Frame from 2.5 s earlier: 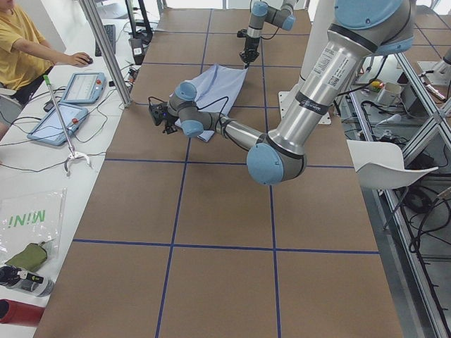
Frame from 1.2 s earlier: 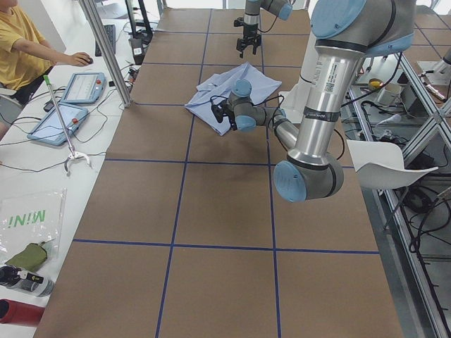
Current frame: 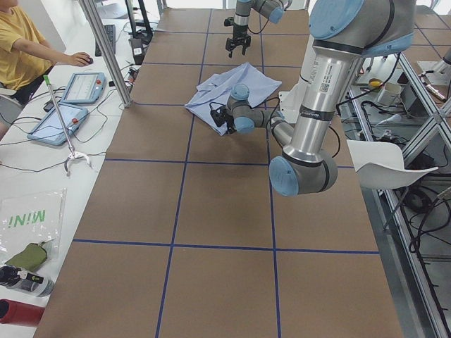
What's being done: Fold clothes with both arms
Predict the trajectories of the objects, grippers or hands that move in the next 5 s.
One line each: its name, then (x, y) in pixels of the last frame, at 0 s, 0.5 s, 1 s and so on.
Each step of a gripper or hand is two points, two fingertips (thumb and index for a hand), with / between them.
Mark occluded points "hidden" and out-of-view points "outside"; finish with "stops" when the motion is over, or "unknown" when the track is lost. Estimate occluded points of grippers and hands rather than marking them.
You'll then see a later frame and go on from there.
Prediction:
light blue shirt: (233, 95) (228, 99) (223, 103) (218, 107) (214, 109) (210, 111) stops
robot's left gripper: (227, 133)/(222, 124) (223, 129)/(223, 128) (206, 127)/(206, 127) (168, 122)/(168, 122) (161, 120)/(159, 112) (178, 129)/(176, 119) (185, 137)/(183, 126) (185, 138)/(184, 128) (185, 138)/(184, 128) (185, 137)/(184, 126) (186, 134)/(184, 123)
robot's right gripper: (231, 58)/(243, 55) (231, 57)/(243, 55) (231, 57)/(243, 54) (230, 58)/(243, 55) (229, 63)/(241, 61) (242, 81)/(247, 74) (245, 91)/(243, 81) (243, 95)/(239, 85) (242, 95)/(237, 84) (239, 85)/(234, 74) (239, 80)/(234, 70)

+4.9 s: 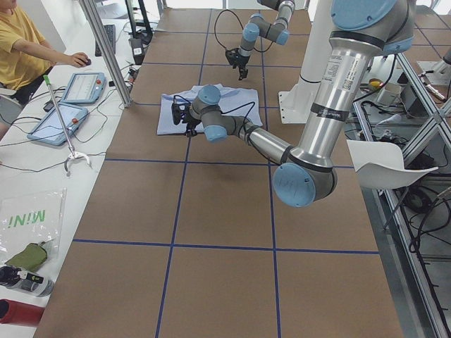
hand on the left: outside outside outside (52, 50)/(57, 50) (70, 41)/(76, 41) (87, 33)/(94, 32) stops
hand on the right: (83, 57)/(90, 60) (83, 58)/(90, 58) (82, 58)/(89, 56) (82, 57)/(89, 53) (87, 47)/(94, 45) (92, 37)/(99, 37) stops
robot's right gripper: (240, 80)/(234, 69) (233, 88)/(227, 77) (230, 93)/(225, 82) (229, 92)/(224, 80) (223, 81)/(218, 70) (224, 80)/(222, 68) (233, 87)/(240, 81) (239, 90)/(250, 88) (242, 90)/(254, 89) (245, 92)/(255, 90) (251, 92)/(252, 91)

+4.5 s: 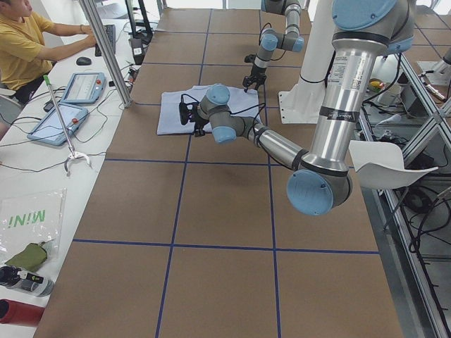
robot's left gripper: (193, 134)/(192, 122) (193, 134)/(192, 122) (194, 132)/(192, 120) (220, 121)/(215, 110) (253, 126)/(246, 116) (261, 129)/(255, 120) (265, 129)/(260, 122) (264, 129)/(260, 124) (261, 124)/(261, 123) (257, 106)/(257, 105) (233, 92)/(233, 92)
robot's right gripper: (245, 92)/(255, 90) (251, 92)/(252, 91) (255, 90)/(255, 90) (258, 89)/(258, 89) (258, 89)/(258, 89) (258, 89)/(258, 89) (258, 89)/(258, 89) (258, 89)/(259, 89) (258, 88)/(259, 88) (256, 83)/(256, 83) (235, 69)/(235, 69)

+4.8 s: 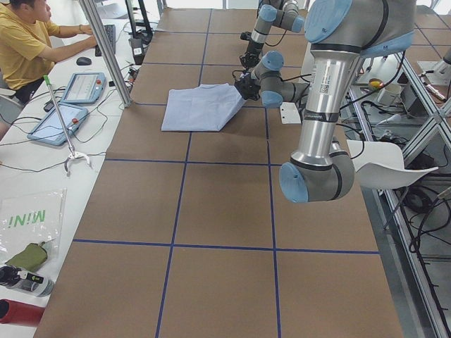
light blue shirt: (205, 106) (200, 107) (195, 107) (191, 107) (188, 107) stops
robot's left gripper: (243, 96)/(243, 96) (218, 92)/(218, 92) (199, 97)/(199, 97) (182, 105)/(182, 105) (171, 112)/(171, 111) (161, 120)/(157, 112) (154, 121)/(151, 111) (157, 131)/(157, 120) (159, 149)/(165, 139) (166, 188)/(180, 170) (183, 205)/(196, 185)
robot's right gripper: (245, 74)/(245, 74) (222, 65)/(222, 65) (201, 70)/(202, 70) (188, 77)/(188, 77) (182, 82)/(182, 82) (168, 82)/(173, 82) (159, 74)/(171, 72) (171, 61)/(180, 55) (188, 36)/(192, 29) (205, 22)/(206, 15) (215, 15)/(215, 9)

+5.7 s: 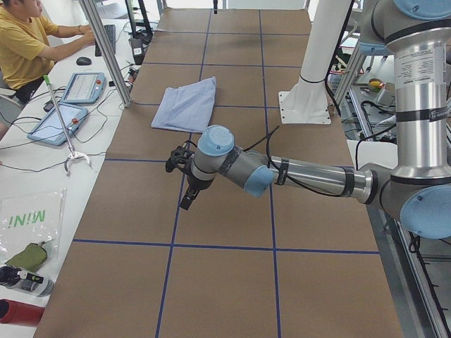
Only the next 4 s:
hand on the right: (91, 34)/(97, 33) (91, 34)/(97, 33) (91, 33)/(97, 33) (90, 33)/(97, 33) (90, 33)/(97, 33) (91, 34)/(97, 33) (75, 40)/(81, 40) (55, 48)/(61, 49) (43, 53)/(49, 54)
robot's left gripper: (185, 206)/(198, 186) (186, 206)/(198, 186) (186, 206)/(198, 186) (187, 208)/(198, 188) (187, 210)/(198, 190) (188, 213)/(199, 192) (191, 217)/(201, 194) stops

